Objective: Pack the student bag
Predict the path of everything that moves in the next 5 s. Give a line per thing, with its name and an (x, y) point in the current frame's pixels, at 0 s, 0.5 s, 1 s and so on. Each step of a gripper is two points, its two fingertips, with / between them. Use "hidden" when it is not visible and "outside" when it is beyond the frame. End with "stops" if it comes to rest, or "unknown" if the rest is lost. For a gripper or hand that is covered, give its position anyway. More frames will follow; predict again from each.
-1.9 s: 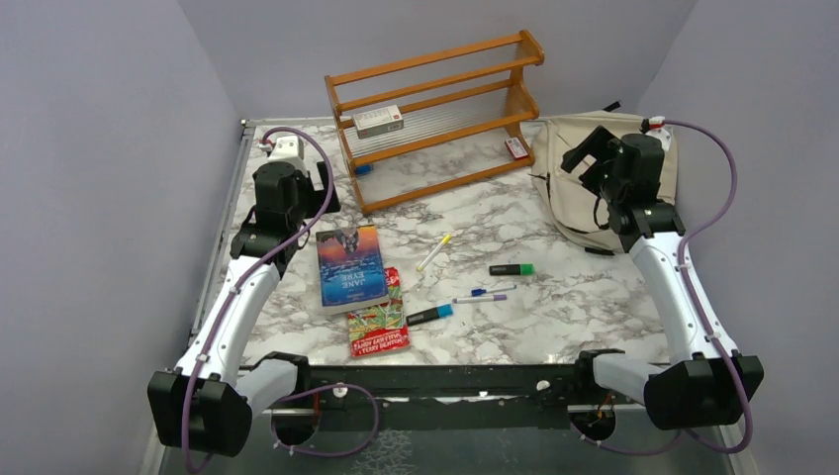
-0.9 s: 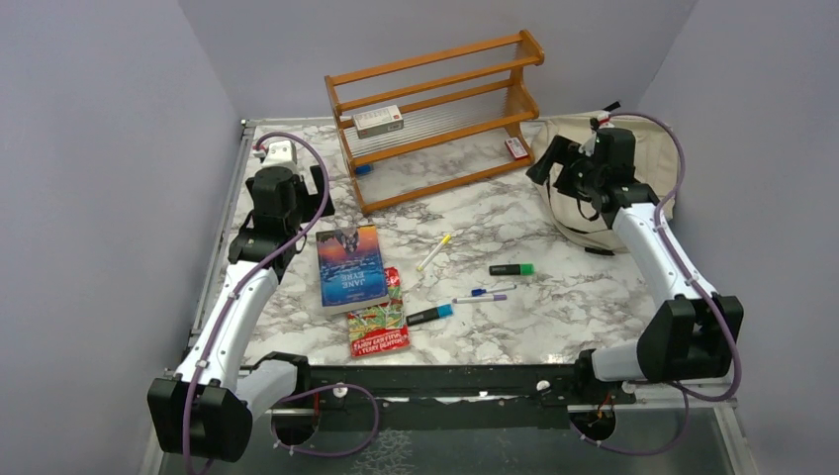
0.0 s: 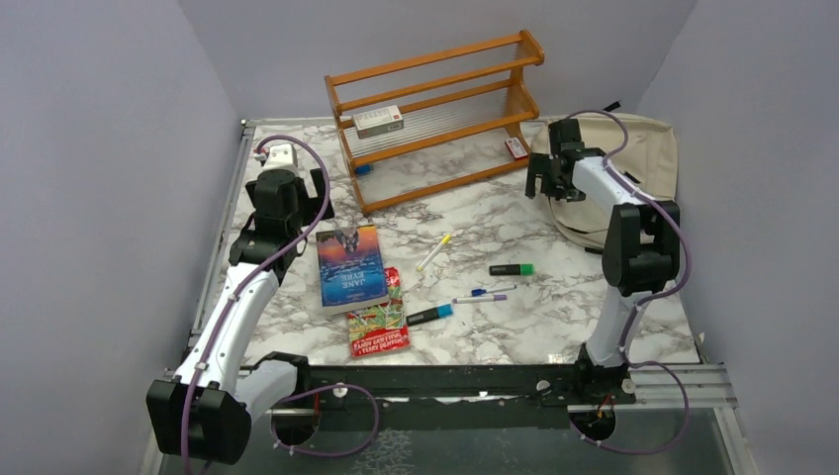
beige backpack: (607, 181) (607, 181) (609, 181) (602, 169) (584, 170) (571, 175) (561, 181) (552, 186) (539, 192) (535, 199) (533, 202)
robot's left gripper: (283, 204)/(323, 196) (283, 204)/(323, 197) (283, 204)/(323, 197) (291, 203)/(331, 198) (347, 186)/(384, 191) (426, 171)/(457, 189) (489, 175)/(514, 200) (513, 185)/(517, 189) (505, 192)/(505, 192) (499, 198)/(499, 198) (498, 202)/(498, 202)
robot's right gripper: (533, 196)/(567, 200) (547, 205)/(567, 206) (562, 203)/(562, 203) (598, 166)/(598, 166) (593, 155)/(593, 155) (560, 165)/(560, 165) (557, 159)/(557, 159) (557, 162)/(558, 163) (584, 150)/(604, 166) (553, 128)/(579, 134) (535, 123)/(553, 127)

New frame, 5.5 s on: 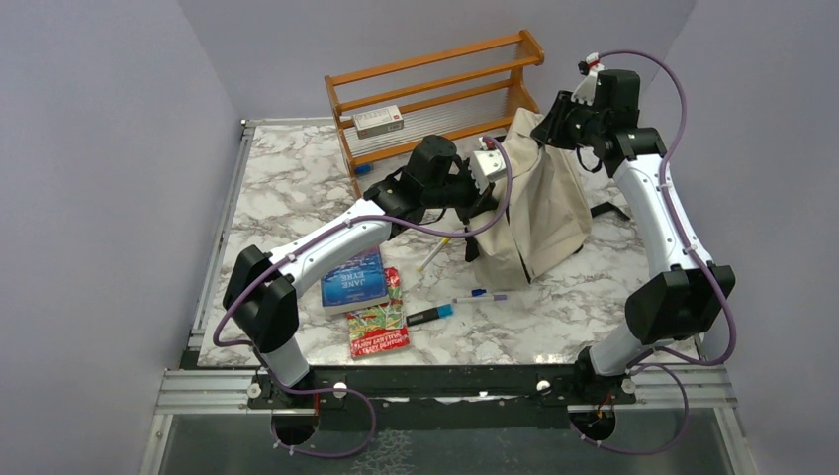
beige backpack: (531, 205) (531, 206) (529, 207) (521, 215) (521, 222) (523, 224) (523, 223) (519, 218) (516, 214) (512, 215) (509, 226)
robot's left gripper: (499, 204)/(499, 204) (497, 206)/(497, 206) (487, 175)/(499, 193) (454, 145)/(474, 154) (470, 148)/(489, 151) (487, 160)/(503, 162) (504, 158)/(504, 158) (512, 136)/(512, 136) (502, 138)/(502, 138) (493, 140)/(493, 140) (465, 147)/(481, 150)
robot's right gripper: (533, 133)/(539, 134) (542, 127)/(542, 127) (530, 128)/(530, 128) (514, 147)/(514, 147) (510, 153)/(510, 153) (508, 156)/(508, 156) (507, 157)/(507, 157) (499, 165)/(499, 165) (460, 207)/(460, 207) (461, 250)/(461, 250) (473, 224)/(473, 224)

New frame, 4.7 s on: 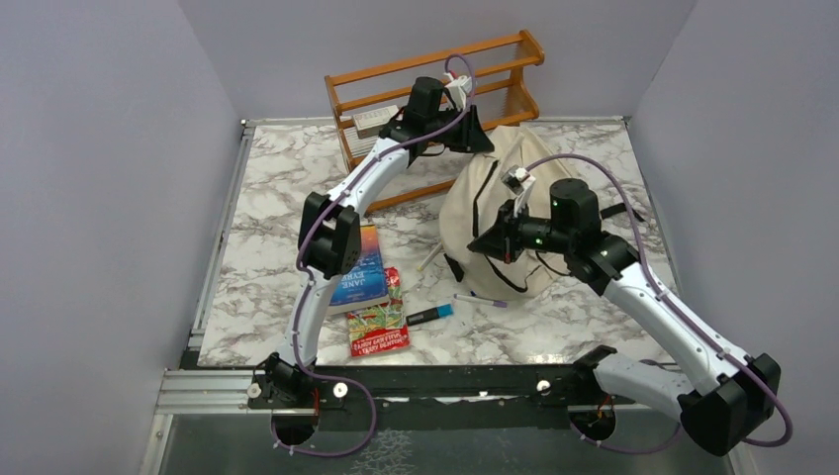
beige backpack: (511, 215) (507, 231) (506, 233) (505, 234) (505, 234) (508, 229) (503, 225) (497, 223) (490, 220) stops
robot's left gripper: (486, 145)/(491, 146) (449, 135)/(470, 138) (425, 207)/(447, 203) (436, 207)/(457, 202) (446, 216)/(461, 214) (457, 205)/(457, 205) (438, 191)/(438, 191) (422, 184)/(434, 185) (405, 211)/(434, 208) (422, 228)/(450, 218) (437, 236)/(448, 232)
robot's right gripper: (469, 245)/(469, 245) (470, 223)/(470, 223) (466, 236)/(466, 236) (464, 239)/(464, 239) (463, 240)/(463, 240) (455, 254)/(455, 254) (469, 264)/(469, 264) (490, 267)/(490, 267) (478, 249)/(478, 249) stops

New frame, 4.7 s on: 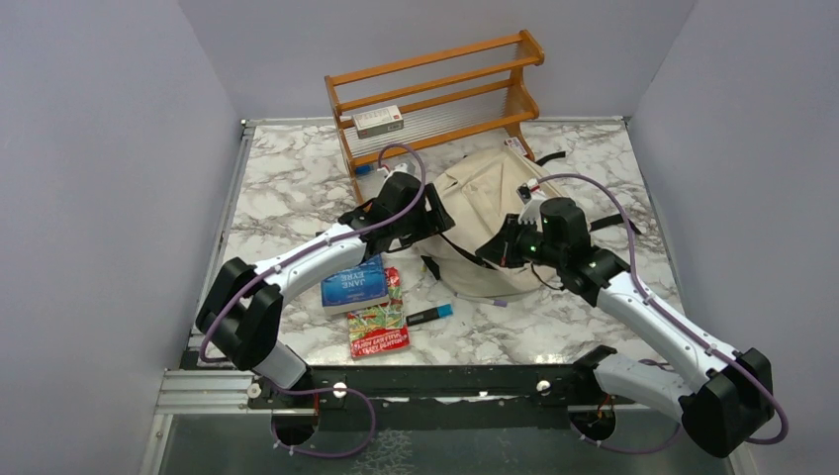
beige backpack: (490, 220) (489, 220) (476, 218) (469, 217) stops
robot's left gripper: (428, 232)/(453, 222) (441, 235)/(441, 235) (406, 212)/(406, 212) (409, 213)/(409, 213) (413, 214)/(413, 214) (418, 212)/(418, 212) (416, 212)/(416, 212) (407, 217)/(407, 217) (401, 217)/(401, 217) (384, 197)/(406, 197) (426, 222)/(436, 253)
robot's right gripper: (477, 251)/(477, 251) (484, 255)/(484, 255) (509, 254)/(509, 254) (463, 246)/(475, 251) (443, 235)/(455, 242) (431, 237)/(437, 241) (439, 242)/(439, 242) (457, 256)/(457, 256) (477, 257)/(477, 257) (467, 255)/(467, 255) (467, 246)/(467, 246)

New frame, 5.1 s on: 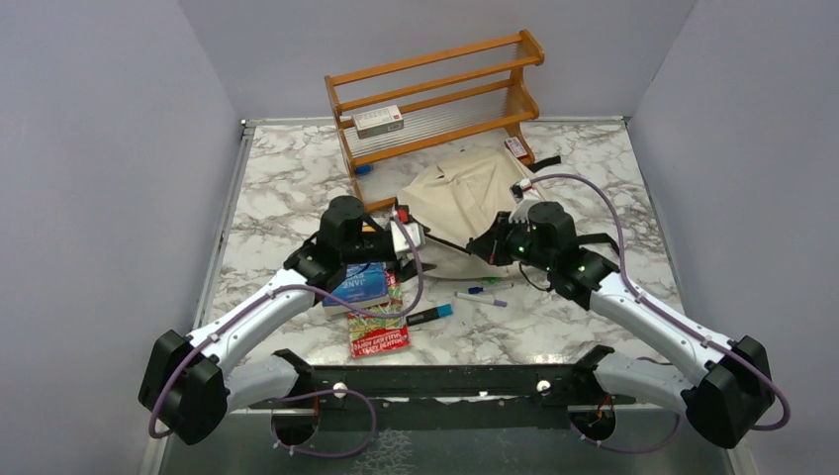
robot's left gripper: (431, 231)/(436, 263) (448, 249)/(445, 274) (452, 248)/(449, 270) (452, 260)/(452, 260) (447, 271)/(447, 271) (439, 279)/(439, 279) (436, 284)/(436, 284) (400, 239)/(409, 243) (381, 244)/(389, 242) (377, 252)/(384, 250) (377, 255)/(384, 253)
robot's right gripper: (468, 245)/(468, 245) (469, 245)/(469, 245) (470, 245)/(470, 245) (475, 248)/(475, 248) (499, 249)/(499, 249) (521, 248)/(521, 248) (493, 232)/(510, 232) (440, 239)/(454, 232) (421, 262)/(438, 249) (400, 229)/(422, 222) (408, 233)/(415, 231)

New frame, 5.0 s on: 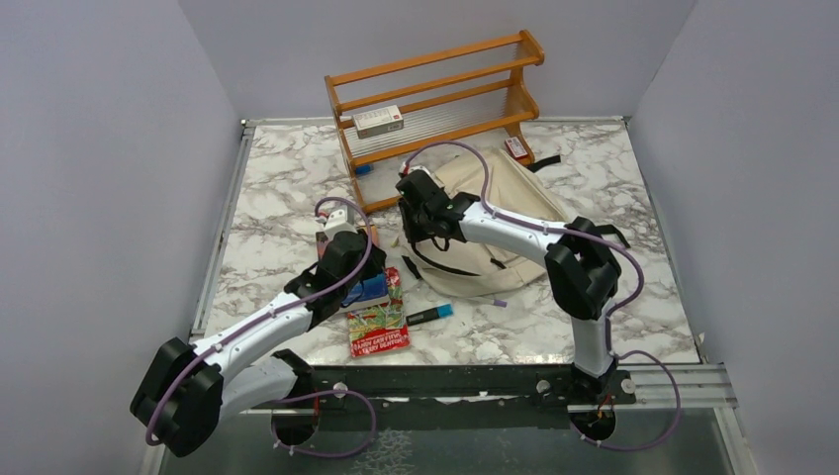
robot's left gripper: (377, 255)/(384, 253) (387, 249)/(398, 245) (394, 244)/(418, 236) (417, 238)/(424, 235) (429, 205)/(429, 205) (401, 187)/(401, 187) (405, 206)/(405, 206) (416, 213)/(416, 213) stops
robot's right gripper: (409, 233)/(415, 231) (417, 217)/(417, 217) (435, 208)/(435, 208) (448, 196)/(448, 196) (481, 164)/(481, 164) (544, 157)/(544, 157) (534, 189)/(538, 190) (532, 172)/(550, 177) (494, 173)/(509, 174) (483, 231)/(498, 232) (491, 234)/(513, 235)

